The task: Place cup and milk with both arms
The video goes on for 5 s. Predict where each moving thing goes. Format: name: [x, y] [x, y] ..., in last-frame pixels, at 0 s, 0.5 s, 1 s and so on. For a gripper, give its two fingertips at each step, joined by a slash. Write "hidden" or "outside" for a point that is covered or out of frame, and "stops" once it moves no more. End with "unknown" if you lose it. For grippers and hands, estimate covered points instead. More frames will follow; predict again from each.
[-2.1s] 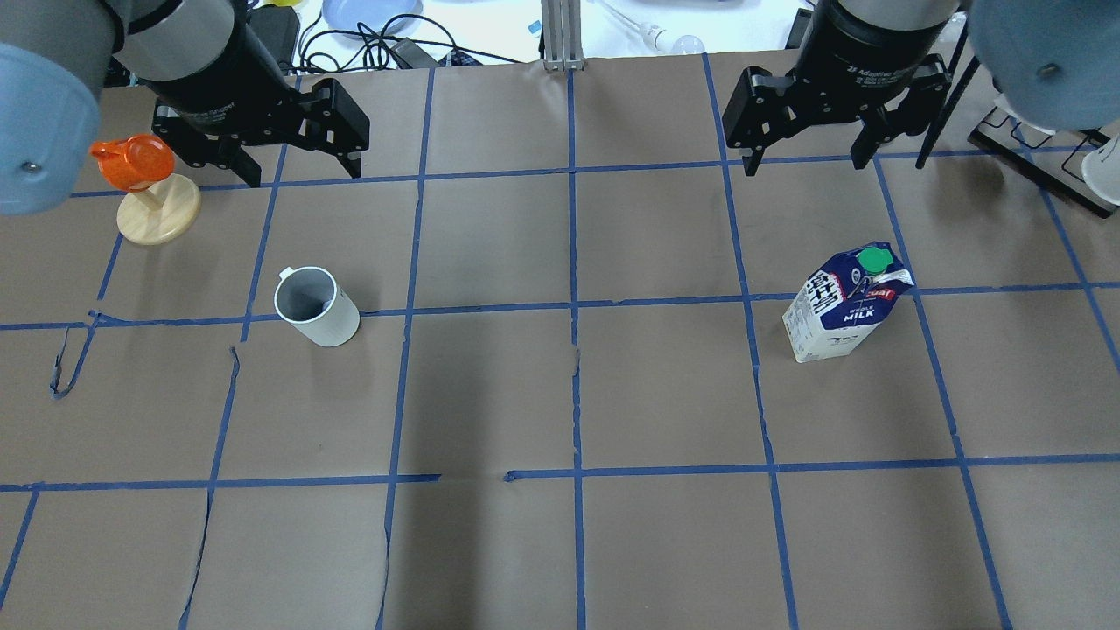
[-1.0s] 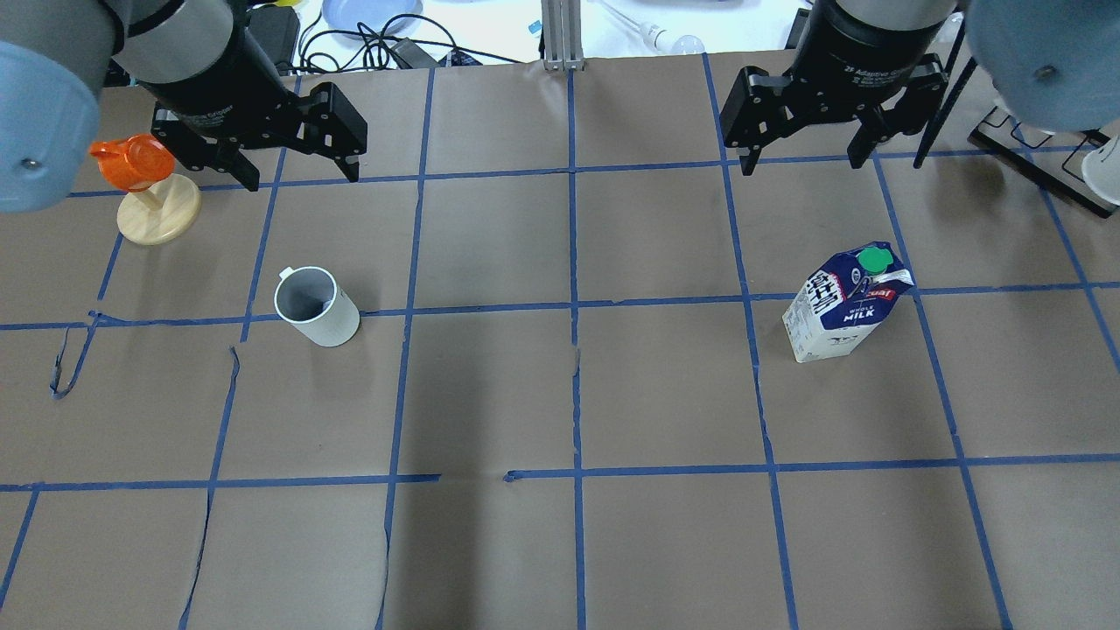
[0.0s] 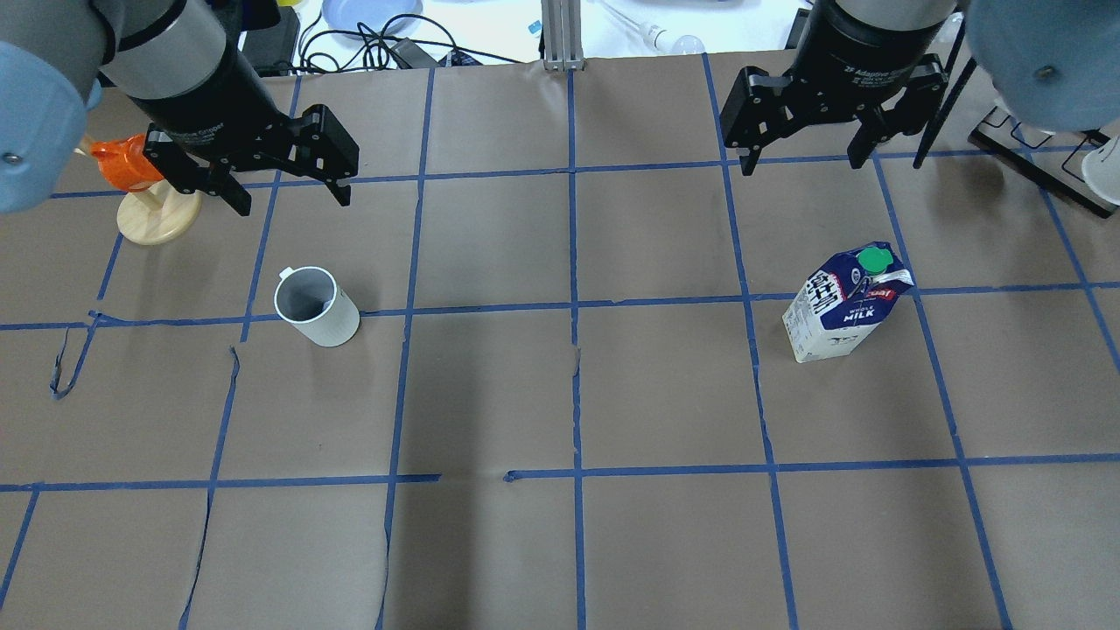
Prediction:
white mug: [317, 306] [317, 306] [317, 306] [317, 306] [317, 306] [317, 306] [333, 296] [421, 291] [482, 282] [529, 270] [560, 270]
robot's left gripper: [252, 208]/[343, 197] [248, 206]/[338, 196] [195, 243]/[276, 238] [197, 295]/[266, 286] [228, 305]/[291, 295] [259, 314]/[301, 307] [304, 301]/[307, 301] [378, 292]/[381, 291] [484, 307]/[487, 305] [516, 267]/[518, 266] [535, 277]/[537, 276]
robot's right gripper: [749, 166]/[848, 160] [749, 166]/[848, 160] [749, 166]/[848, 160] [749, 166]/[848, 161] [749, 167]/[849, 161] [750, 167]/[849, 161] [751, 166]/[850, 161] [754, 166]/[853, 160] [759, 167]/[858, 160] [765, 189]/[860, 181] [828, 212]/[912, 207]

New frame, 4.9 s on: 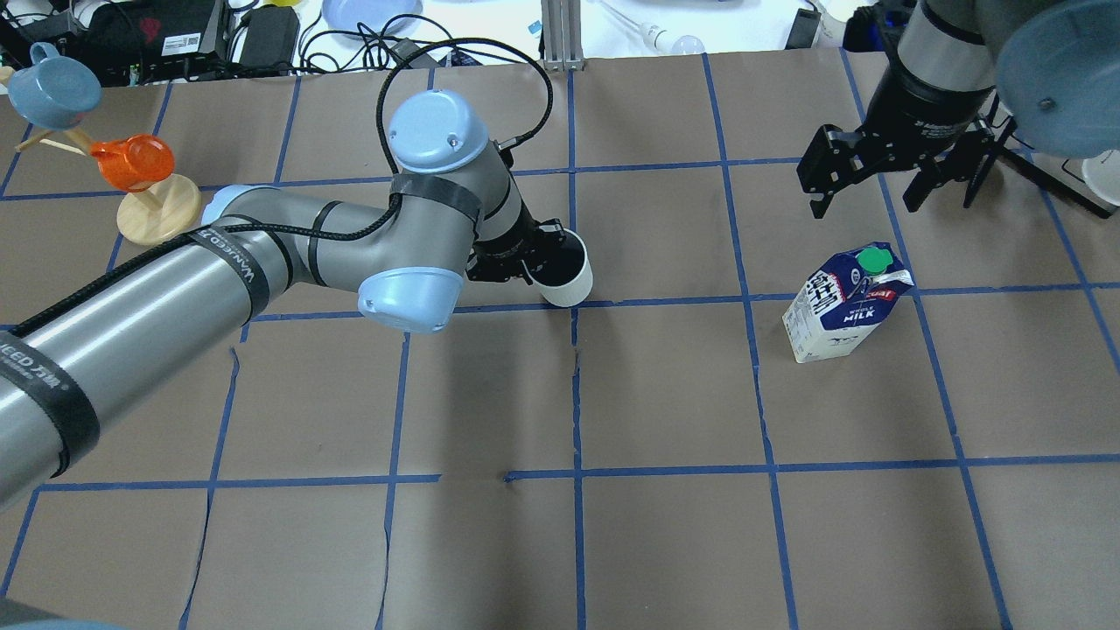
blue and white milk carton: [845, 303] [845, 303] [845, 300] [842, 290] [840, 280] [817, 263] [731, 229] [658, 232] [632, 242] [635, 247] [637, 250]
robot's left gripper: [532, 275]/[535, 274] [540, 283]/[544, 281] [491, 240]/[536, 223] [303, 173]/[370, 163] [201, 157]/[287, 147] [186, 167]/[280, 156] [189, 171]/[282, 158] [193, 174]/[285, 162] stops
robot's right gripper: [816, 209]/[902, 204] [830, 232]/[908, 227] [826, 278]/[898, 269] [824, 285]/[893, 275] [840, 276]/[875, 271] [820, 231]/[856, 229] [719, 198]/[755, 200] [645, 200]/[677, 204] [621, 213]/[653, 215] [623, 216]/[655, 217] [623, 213]/[676, 215]

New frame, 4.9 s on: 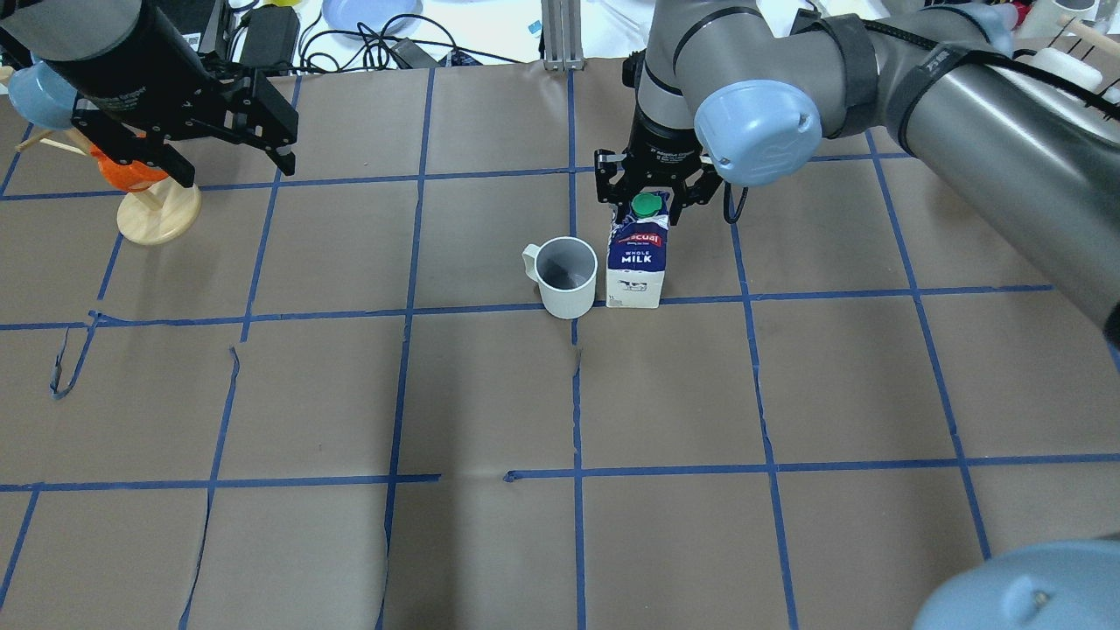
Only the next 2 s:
robot's right gripper: [623, 216]/[670, 217] [623, 165]/[700, 169] [694, 121]/[787, 120] [752, 166]/[855, 162] [757, 145]/[860, 141]

